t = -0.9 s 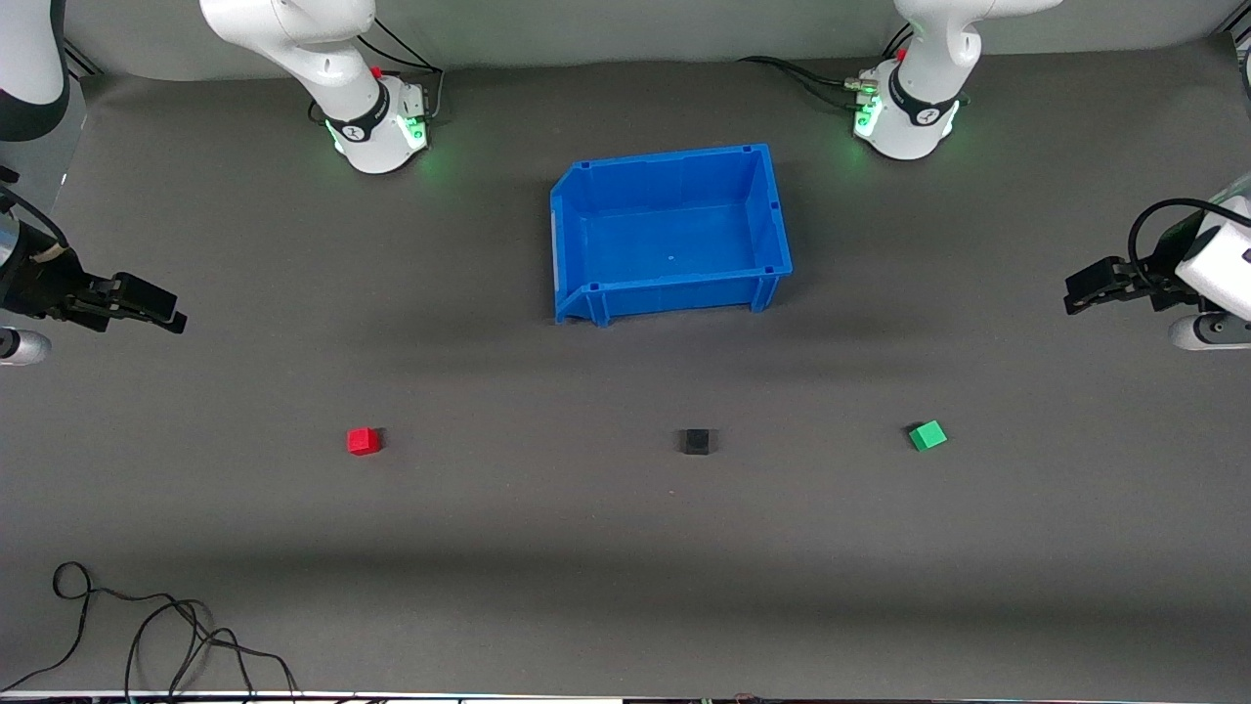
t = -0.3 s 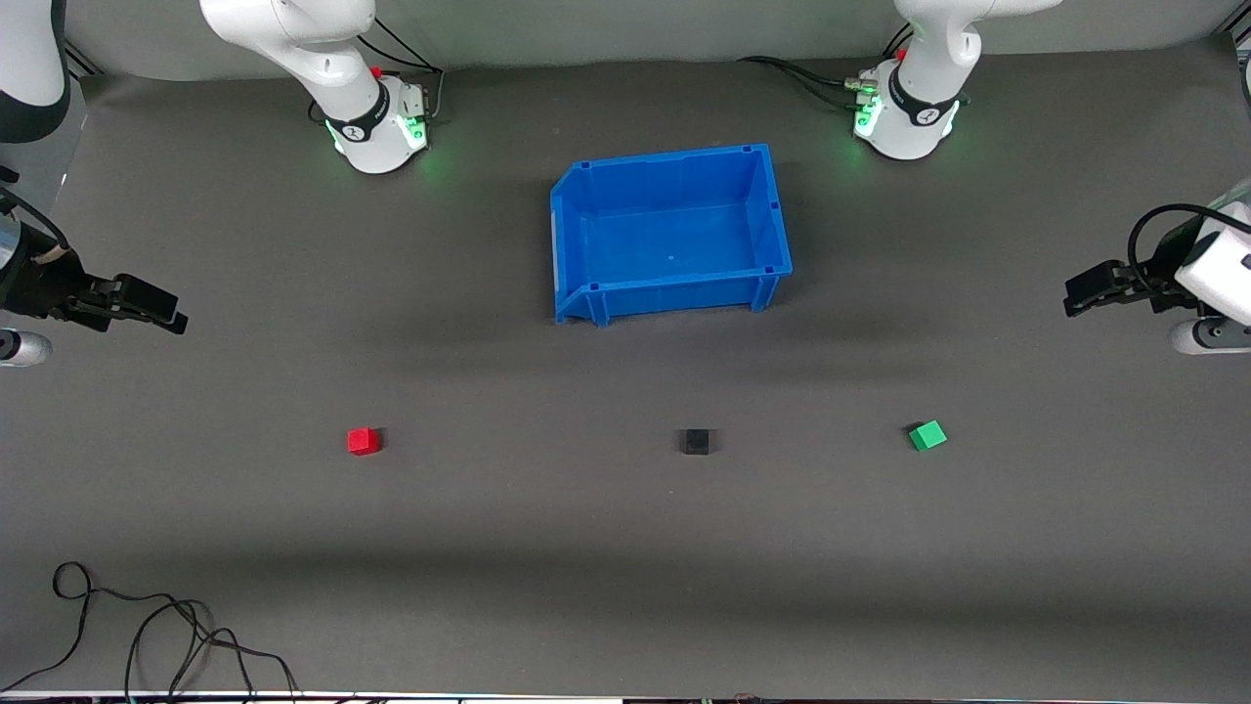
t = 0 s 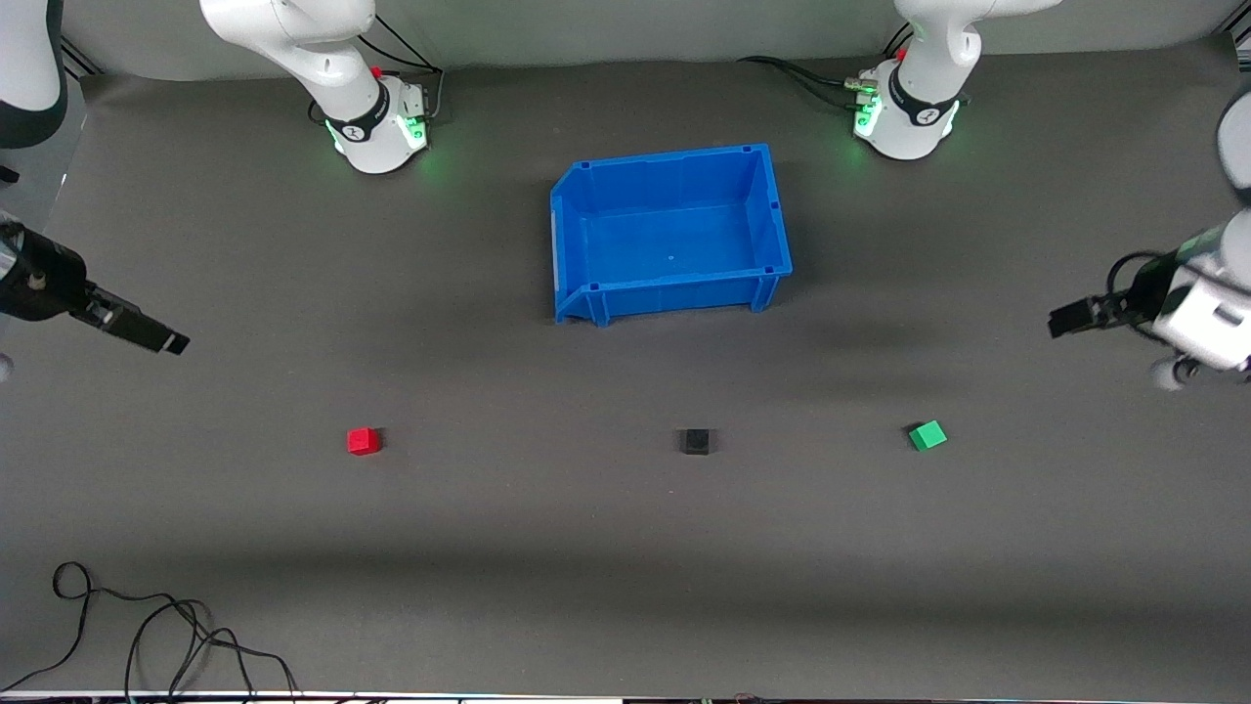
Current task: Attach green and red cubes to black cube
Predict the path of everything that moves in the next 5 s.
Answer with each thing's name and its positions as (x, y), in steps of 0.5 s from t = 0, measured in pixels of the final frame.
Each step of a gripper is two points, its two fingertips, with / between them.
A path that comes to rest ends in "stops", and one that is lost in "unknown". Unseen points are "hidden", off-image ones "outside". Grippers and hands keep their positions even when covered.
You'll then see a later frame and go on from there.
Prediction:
red cube: (364, 442) (364, 442) (364, 442) (364, 442) (364, 442) (363, 446) (359, 456) (422, 462) (529, 459) (613, 448) (649, 440)
green cube: (928, 434) (928, 434) (928, 434) (928, 434) (928, 434) (928, 434) (927, 447) (868, 448) (787, 443) (743, 440) (730, 438)
robot's left gripper: (1053, 332)/(1124, 319) (999, 405)/(1056, 382) (938, 441)/(977, 414) (928, 448)/(957, 426) (926, 452)/(954, 431) (929, 450)/(944, 438) (933, 460)/(947, 446) (878, 465)/(886, 445) (790, 462)/(792, 441) (749, 449)/(749, 428) (737, 450)/(737, 430)
robot's right gripper: (133, 316)/(184, 347) (210, 334)/(221, 397) (279, 396)/(280, 456) (340, 418)/(339, 470) (358, 423)/(357, 473) (365, 435)/(365, 460) (362, 443)/(361, 465) (415, 453)/(414, 476) (538, 456)/(536, 479) (616, 443)/(614, 465) (653, 432)/(653, 453)

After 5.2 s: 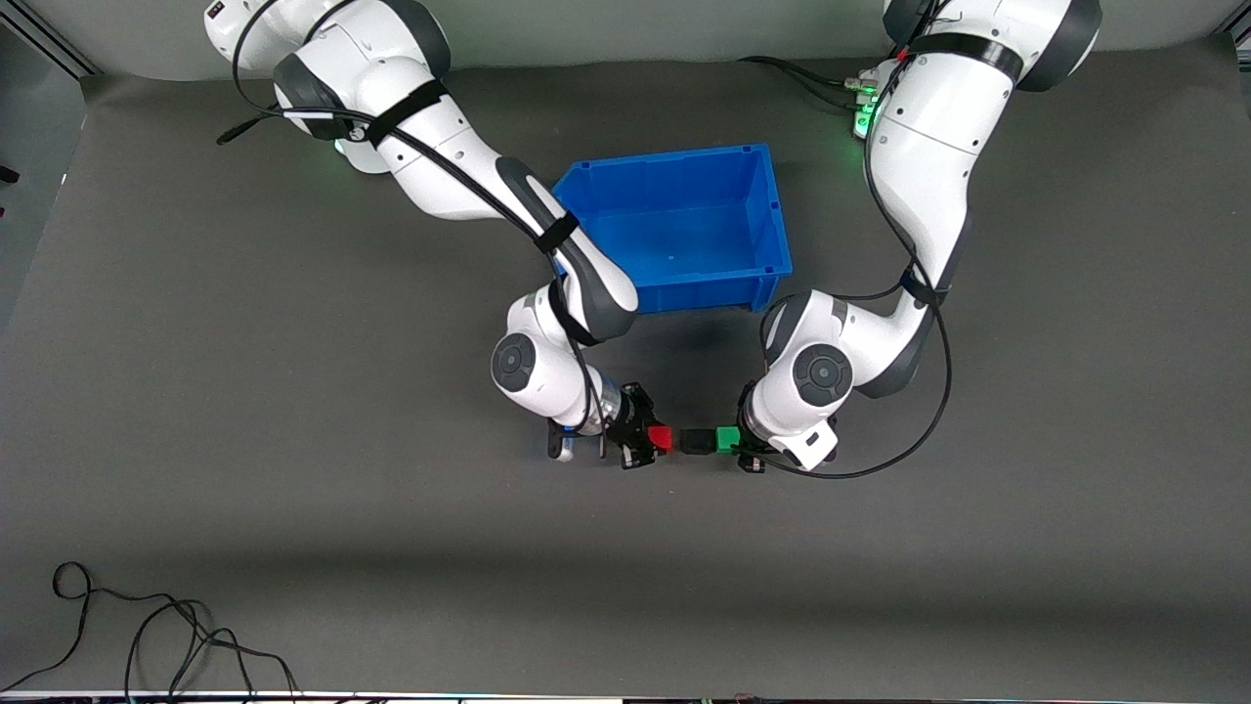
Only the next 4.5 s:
robot's left gripper: (735, 452)/(735, 431) (731, 451)/(731, 431) (737, 470)/(738, 419) (853, 478)/(864, 421) (981, 438)/(1023, 396) (1025, 375)/(1094, 361) (1056, 335)/(1133, 327) (1058, 334)/(1136, 329) (1070, 326)/(1152, 325) (1071, 325)/(1151, 324)
robot's right gripper: (661, 431)/(661, 452) (672, 427)/(674, 448) (681, 427)/(683, 447) (674, 425)/(677, 471) (597, 439)/(605, 493) (460, 428)/(485, 480) (299, 390)/(338, 436) (179, 337)/(236, 365) (112, 326)/(182, 333) (96, 294)/(169, 297)

